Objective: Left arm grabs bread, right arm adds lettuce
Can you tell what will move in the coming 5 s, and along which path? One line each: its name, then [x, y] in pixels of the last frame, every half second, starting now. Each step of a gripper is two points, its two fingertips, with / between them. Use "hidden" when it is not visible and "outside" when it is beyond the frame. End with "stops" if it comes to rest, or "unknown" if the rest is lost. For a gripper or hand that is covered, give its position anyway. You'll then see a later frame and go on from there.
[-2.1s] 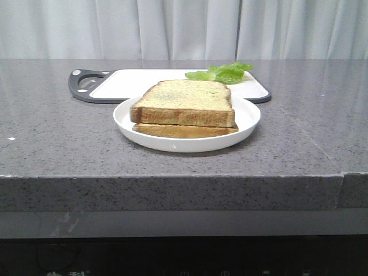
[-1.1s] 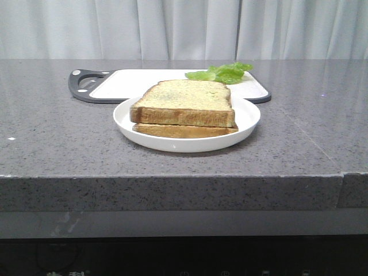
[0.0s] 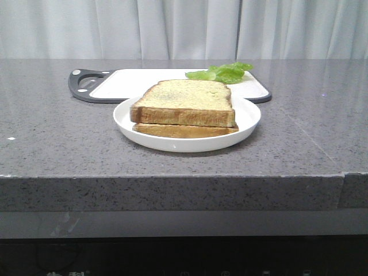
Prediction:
top bread slice: [184, 102] [184, 102] [184, 102] [184, 102] [184, 102] [184, 102] [184, 102] [183, 102] [180, 96] [172, 82] [167, 47]
left gripper: outside outside outside outside outside [93, 51]/[148, 43] [121, 85]/[172, 80] [142, 98]/[179, 95] [157, 88]/[168, 84] [152, 58]/[163, 56] [148, 21]/[159, 18]

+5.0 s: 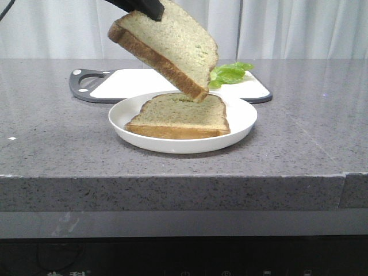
top bread slice: [167, 48] [163, 15] [159, 2] [158, 0] hidden hidden hidden hidden hidden hidden hidden
green lettuce leaf: [220, 75] [220, 75] [220, 75] [220, 75] [220, 75] [220, 75] [220, 75] [220, 75] [220, 75] [219, 72] [220, 57]
right gripper: outside outside outside outside outside outside [308, 10]/[335, 6] [239, 46]/[265, 36] [222, 75]/[240, 65] [233, 74]/[238, 72] [236, 56]/[241, 55]

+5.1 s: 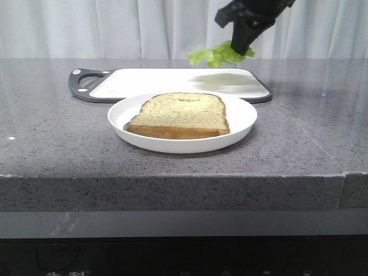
green lettuce leaf: [221, 55] [213, 24] [204, 56] [196, 87] [190, 106] stops
right gripper: [237, 53]/[242, 52] [233, 23]/[239, 24] [224, 50]/[232, 49] [214, 77]/[225, 74] [210, 71]/[229, 62] outside outside outside outside outside outside

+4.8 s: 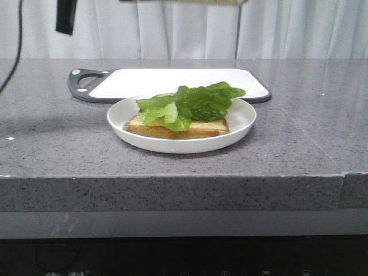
top bread slice: [184, 0] [179, 51] [174, 79] [173, 88] stops
left gripper: [154, 0]/[166, 0] [151, 46]/[164, 33] [143, 71]/[159, 59] [137, 88]/[170, 55] [105, 52]/[130, 25] [97, 26]/[111, 18] outside outside outside outside outside

